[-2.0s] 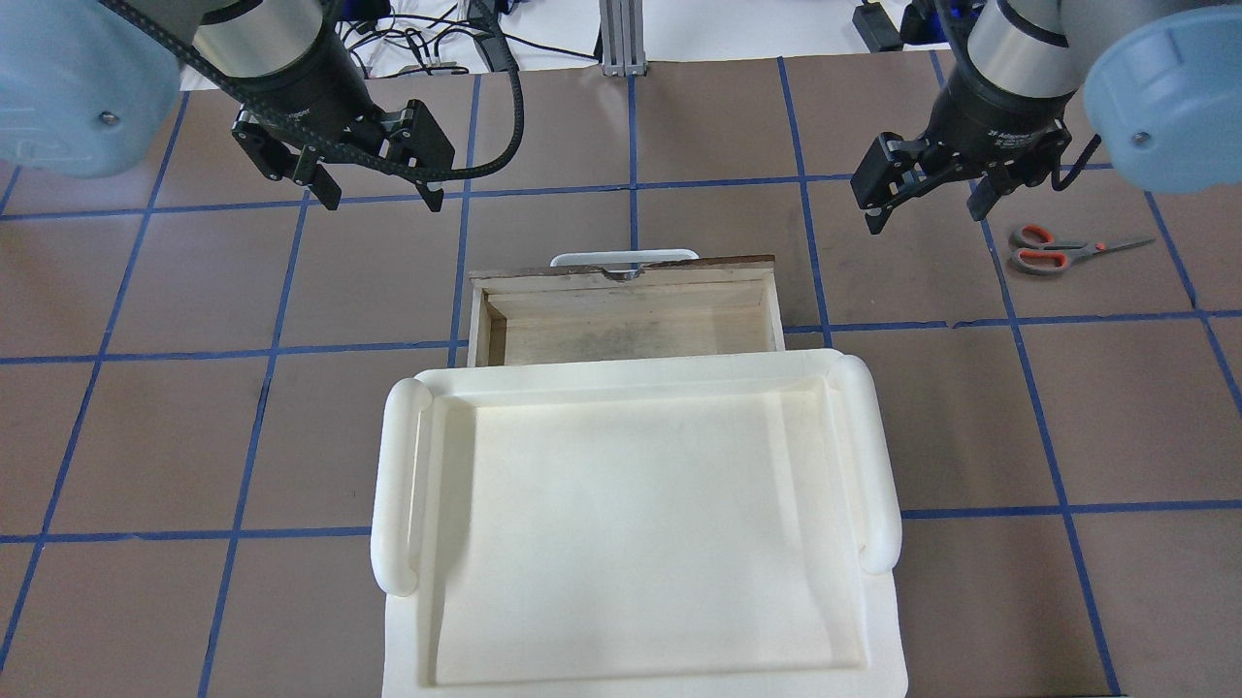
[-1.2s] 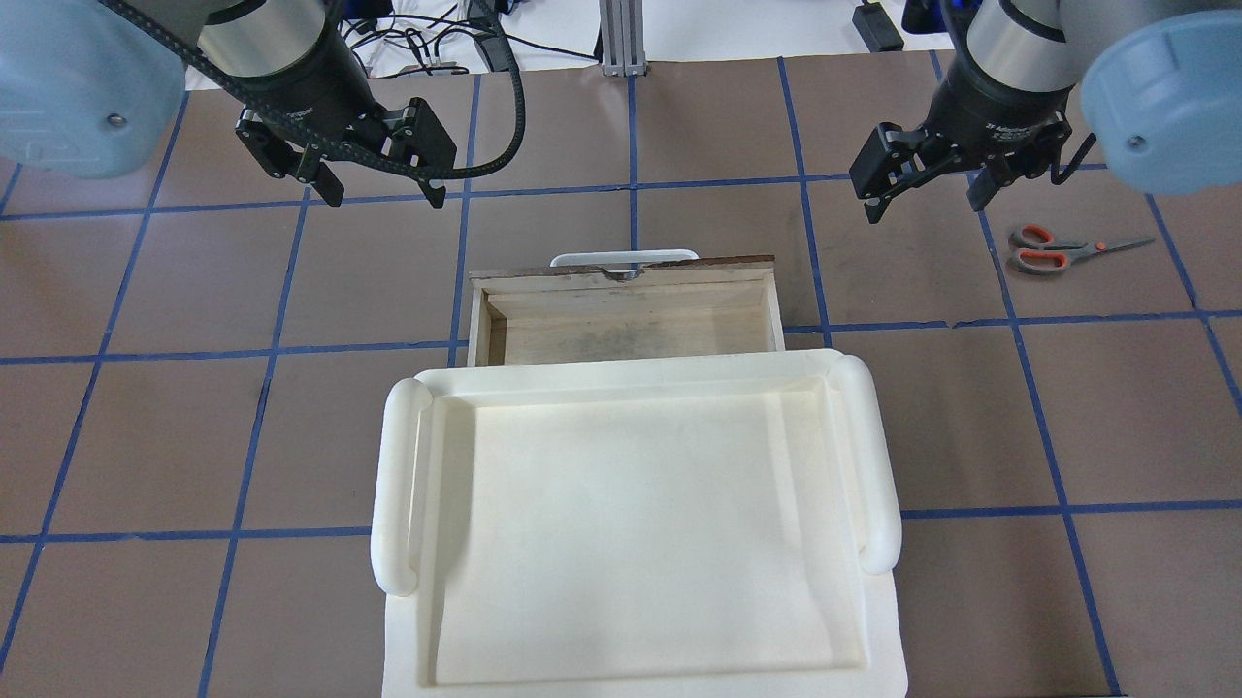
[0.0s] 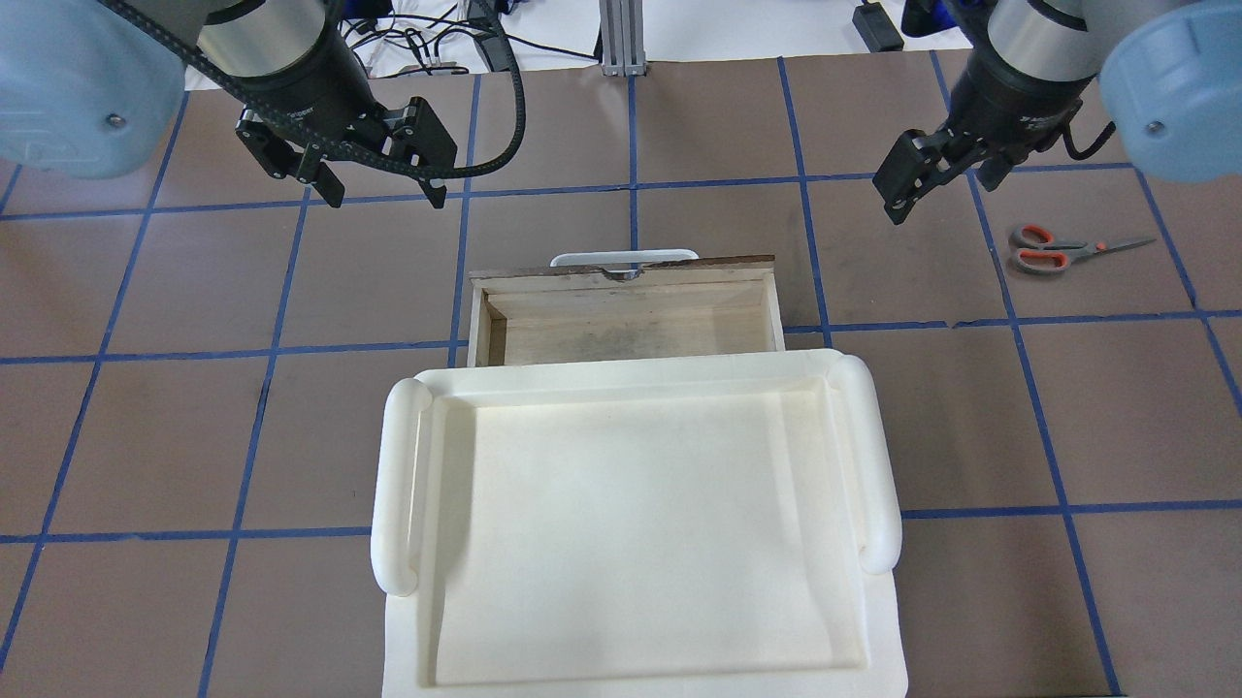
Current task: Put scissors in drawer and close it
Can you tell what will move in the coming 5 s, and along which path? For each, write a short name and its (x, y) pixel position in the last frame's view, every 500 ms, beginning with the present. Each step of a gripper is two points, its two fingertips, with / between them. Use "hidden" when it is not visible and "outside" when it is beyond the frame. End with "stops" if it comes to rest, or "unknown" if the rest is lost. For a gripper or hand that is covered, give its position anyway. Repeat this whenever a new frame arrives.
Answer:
robot's right gripper: (893, 215)/(979, 185) (976, 215)/(1042, 168) (1071, 230)/(1104, 172) (1124, 238)/(1132, 176) (1119, 254)/(1109, 194) (1111, 257)/(1099, 200) (1100, 256)/(1087, 202) (1092, 262)/(1080, 209) (1088, 266)/(1076, 215) (1085, 267)/(1075, 224) (1090, 251)/(1084, 232)

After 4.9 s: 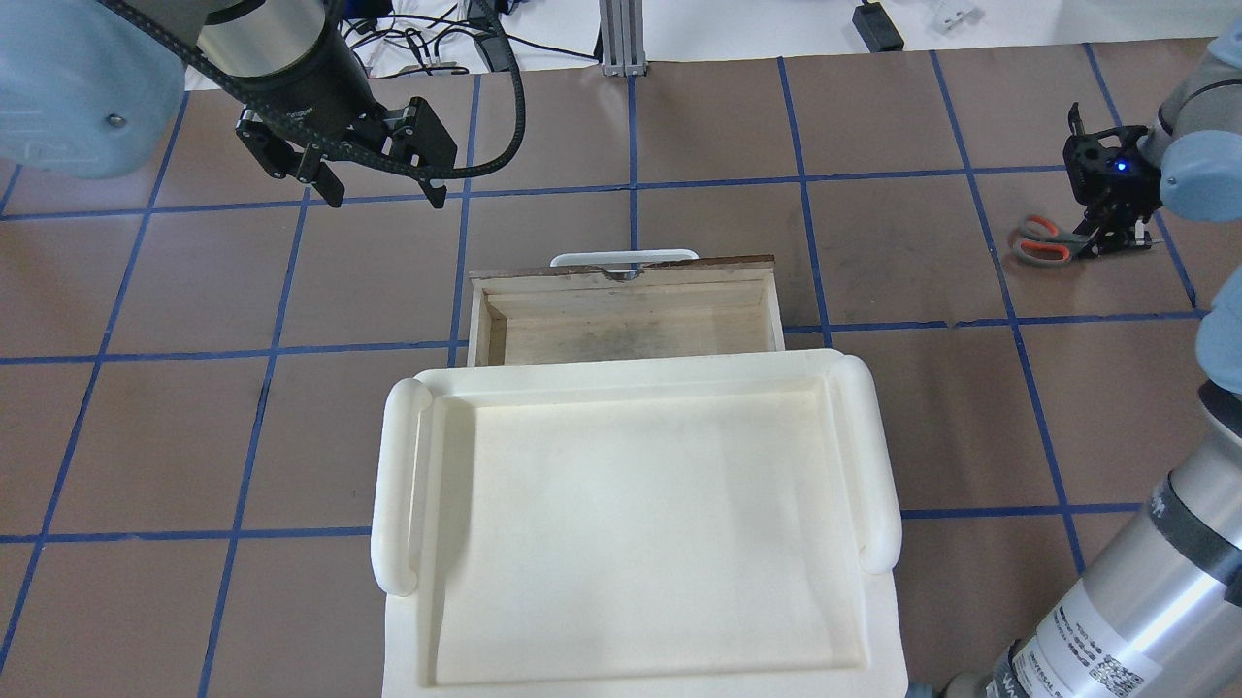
orange and grey scissors: (1075, 242) (1075, 219) (976, 216) (864, 228) (744, 274) (648, 311) (623, 324) (619, 333) (619, 349) stops
robot's left gripper: (344, 199)/(438, 199) (345, 199)/(438, 199) (344, 199)/(438, 199) (345, 200)/(438, 200) (345, 200)/(438, 199) (345, 200)/(438, 199) (345, 200)/(438, 199) (346, 200)/(438, 199) (345, 200)/(438, 200) (347, 199)/(439, 200) (373, 175)/(459, 171)
robot's right gripper: (1088, 253)/(1083, 234) (1091, 233)/(1085, 214) (1013, 217)/(1007, 196) (881, 240)/(877, 219) (732, 298)/(732, 274) (655, 333)/(656, 308) (625, 345)/(626, 321) (623, 352)/(624, 328) (618, 359)/(622, 301) (634, 310)/(667, 241) (743, 229)/(814, 185)

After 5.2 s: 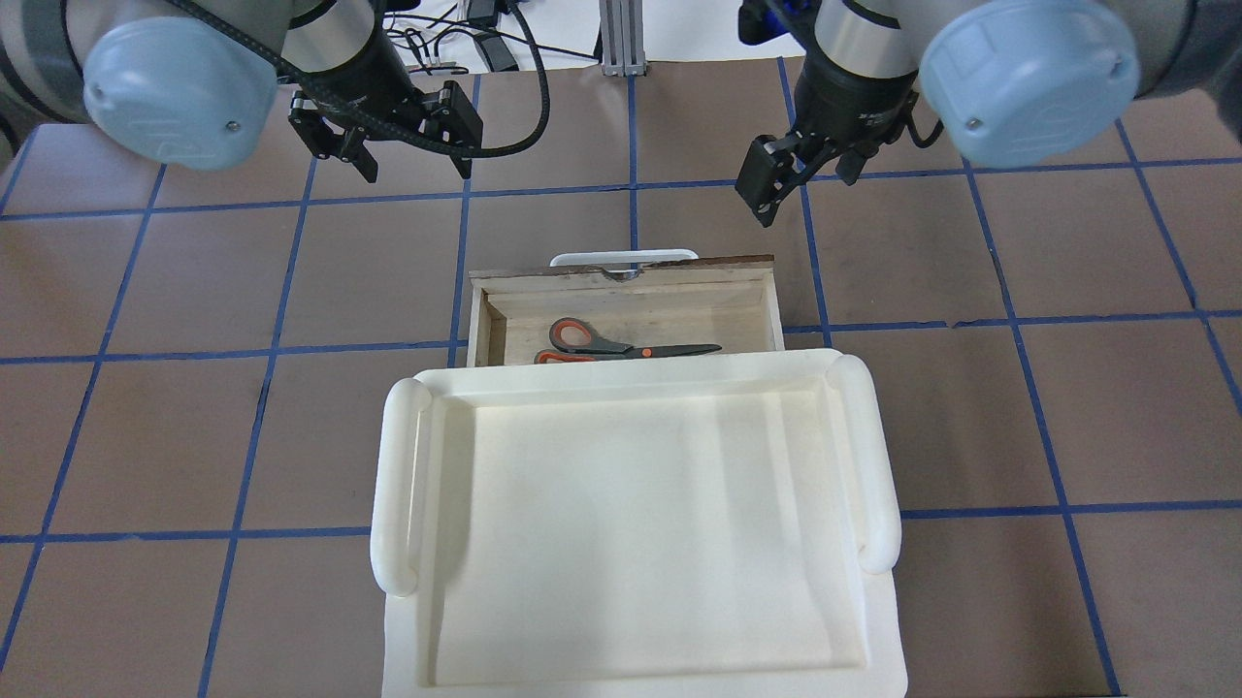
wooden drawer with white handle: (625, 324) (625, 324) (625, 324) (625, 324) (625, 324) (625, 324) (625, 336) (625, 359) (625, 381) (626, 414) hidden
robot's left gripper: (396, 167)/(480, 162) (479, 128)/(561, 120) (530, 161)/(604, 148) (561, 203)/(630, 193) (584, 230)/(651, 226) (592, 262)/(660, 260) (596, 278)/(666, 277) (589, 301)/(661, 300) (584, 324)/(658, 323) (580, 353)/(656, 353) (577, 380)/(655, 381)
robot's right gripper: (789, 210)/(871, 178) (891, 195)/(984, 180) (907, 238)/(1005, 233) (922, 246)/(1027, 246) (913, 246)/(1019, 246) (890, 251)/(996, 251) stops

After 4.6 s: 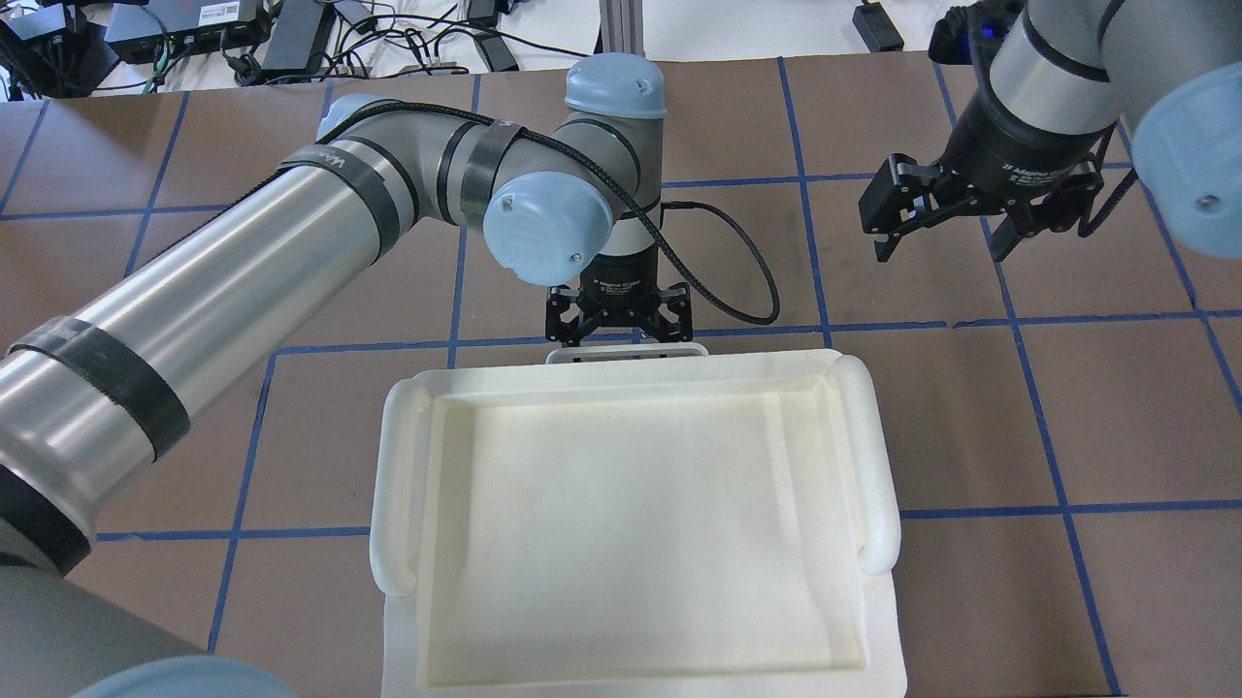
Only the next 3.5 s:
robot's left gripper: (579, 361)/(656, 362) (577, 383)/(655, 384) (576, 338)/(656, 337) (525, 224)/(611, 225) (448, 202)/(541, 200) (367, 221)/(461, 216) (339, 204)/(435, 198) (347, 207)/(444, 202)

